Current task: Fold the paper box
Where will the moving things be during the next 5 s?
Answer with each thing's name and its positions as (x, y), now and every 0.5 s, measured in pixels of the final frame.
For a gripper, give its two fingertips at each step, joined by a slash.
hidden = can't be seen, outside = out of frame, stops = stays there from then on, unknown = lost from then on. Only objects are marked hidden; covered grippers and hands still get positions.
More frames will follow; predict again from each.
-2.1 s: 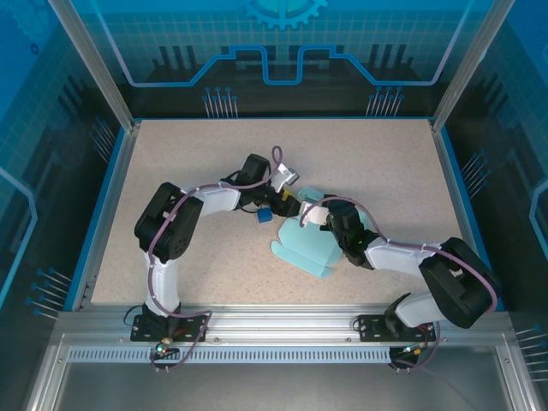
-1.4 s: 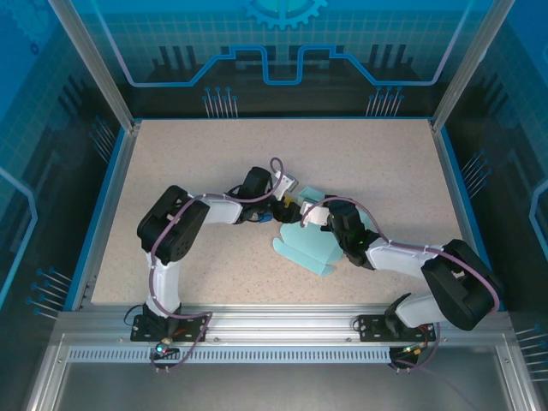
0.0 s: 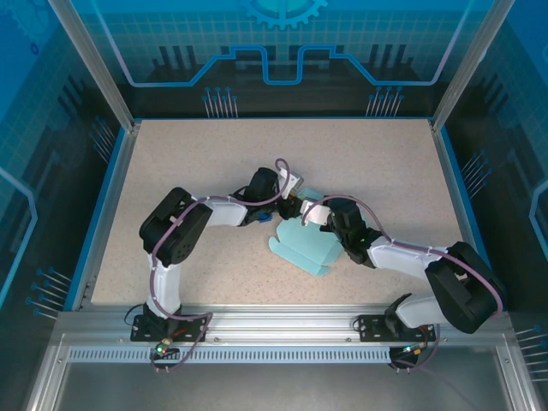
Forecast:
light teal paper box: (318, 229) (316, 229) (310, 219) (312, 223) stops
robot's left gripper: (298, 200)/(305, 205) (302, 199)/(304, 200) (295, 193)/(296, 194) (298, 196)/(299, 197) (298, 197)/(300, 198) (297, 197)/(300, 199) (296, 203)/(297, 203) stops
robot's right gripper: (324, 199)/(324, 199) (324, 198)/(325, 197) (322, 200)/(331, 188) (330, 190)/(345, 182) (319, 195)/(331, 191) (320, 198)/(331, 194) (320, 199)/(332, 195) (325, 192)/(340, 188) (322, 199)/(339, 193) (315, 201)/(332, 194) (309, 206)/(323, 200)

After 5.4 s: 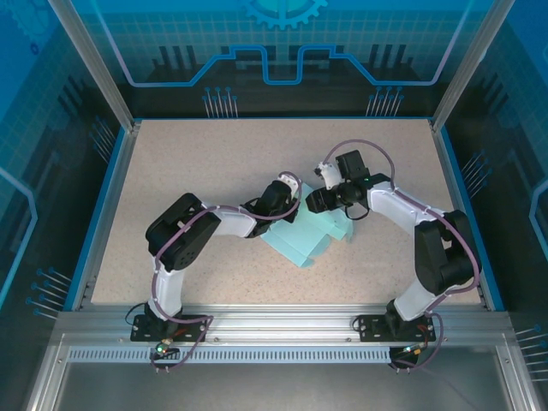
light teal paper box: (307, 223) (310, 218) (308, 218) (307, 217) (307, 217) (307, 217) (307, 216) stops
robot's right gripper: (308, 204)/(321, 199) (321, 193)/(339, 187) (322, 205)/(342, 200) (319, 205)/(335, 204) (325, 204)/(337, 205) (332, 220)/(348, 222) (328, 219)/(346, 222) (327, 215)/(345, 220) (325, 214)/(341, 219) (325, 212)/(341, 216) (324, 212)/(338, 215)

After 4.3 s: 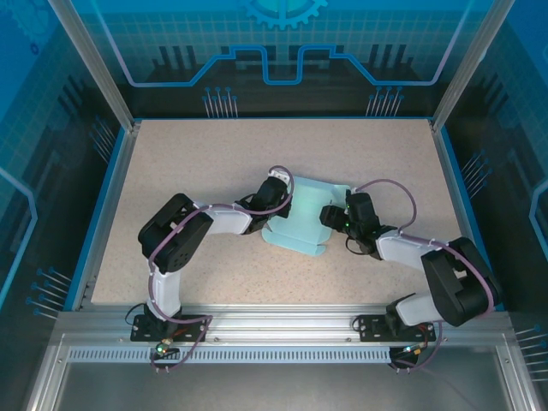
robot's right gripper: (325, 212)/(341, 216) (324, 212)/(338, 216) (326, 211)/(339, 214) (330, 211)/(346, 216) (326, 205)/(338, 207) (320, 208)/(329, 209) (323, 210)/(335, 211) (349, 210)/(362, 210) (353, 214)/(363, 216) (340, 209)/(351, 210) (332, 203)/(341, 203)

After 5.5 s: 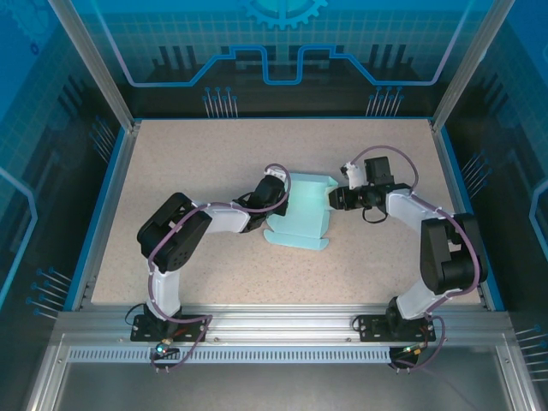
light teal paper box: (302, 210) (304, 206) (306, 203) (307, 203) (309, 204) (310, 207) (315, 210) (316, 213) (313, 215) (312, 215) (305, 218)
robot's left gripper: (280, 194)/(281, 195) (280, 194)/(282, 194) (280, 194)/(282, 194) (282, 194)/(284, 194) (282, 195)/(284, 196) (285, 197)/(286, 197) (290, 198)/(292, 199) (291, 199)/(292, 199) (290, 200)/(291, 200) stops
robot's right gripper: (329, 199)/(337, 198) (330, 191)/(337, 190) (329, 185)/(337, 184) (330, 181)/(338, 179) (329, 182)/(335, 180) (332, 186)/(336, 185) (342, 191)/(345, 191) (342, 194)/(349, 193) (339, 197)/(349, 197) (339, 197)/(349, 198) (327, 192)/(349, 191)

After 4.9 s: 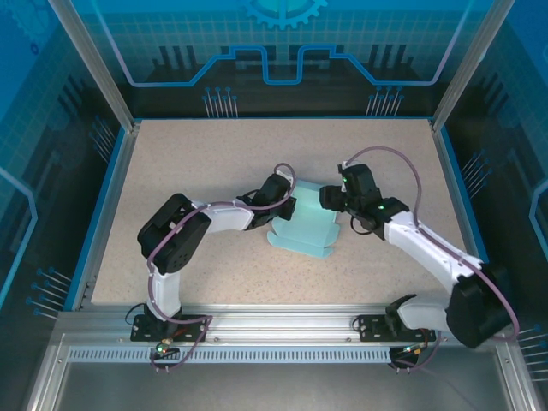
light teal paper box: (307, 218) (297, 223) (290, 226) (294, 228) (304, 230) (306, 228) (303, 225) (300, 224) (298, 224) (303, 225) (304, 226)
robot's left gripper: (288, 201)/(289, 201) (283, 205)/(284, 206) (276, 218)/(277, 218) (279, 220)/(282, 223) (285, 216)/(294, 223) (292, 217)/(297, 221) (294, 217)/(295, 219) (298, 215)/(299, 216) (304, 211)/(304, 213) (311, 201)/(310, 212) (318, 191)/(318, 210)
robot's right gripper: (326, 192)/(347, 192) (351, 186)/(372, 187) (342, 196)/(361, 197) (342, 205)/(361, 207) (341, 211)/(359, 212) (340, 212)/(358, 213) (340, 214)/(358, 215) (343, 215)/(361, 217) (349, 216)/(368, 218) (353, 217)/(371, 220) (344, 227)/(363, 229)

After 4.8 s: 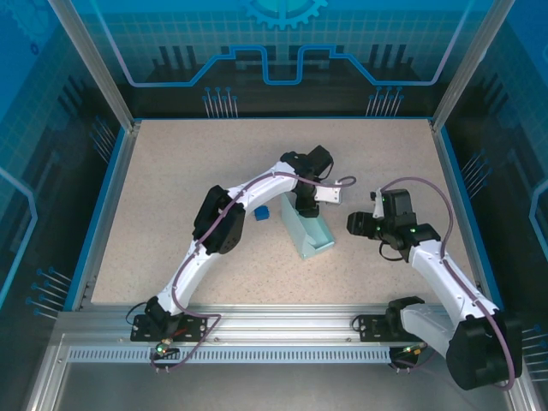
light teal paper box: (306, 226) (300, 225) (296, 224) (296, 225) (296, 226) (297, 223) (306, 209) (318, 198) (316, 199) (312, 201) (311, 201)
robot's left gripper: (313, 200)/(312, 214) (318, 169)/(323, 189) (231, 177)/(251, 178) (223, 198)/(242, 194) (222, 197)/(240, 193) (222, 197)/(241, 193) (223, 198)/(241, 194) (226, 198)/(243, 195) (227, 200)/(245, 197) (242, 209)/(263, 210) (242, 218)/(262, 222)
robot's right gripper: (351, 222)/(370, 224) (326, 237)/(343, 238) (303, 248)/(316, 247) (301, 212)/(318, 204) (297, 213)/(310, 202) (297, 212)/(305, 204) (318, 202)/(325, 199) (342, 204)/(352, 203) (335, 199)/(345, 199) (334, 210)/(345, 211) (336, 206)/(347, 207)

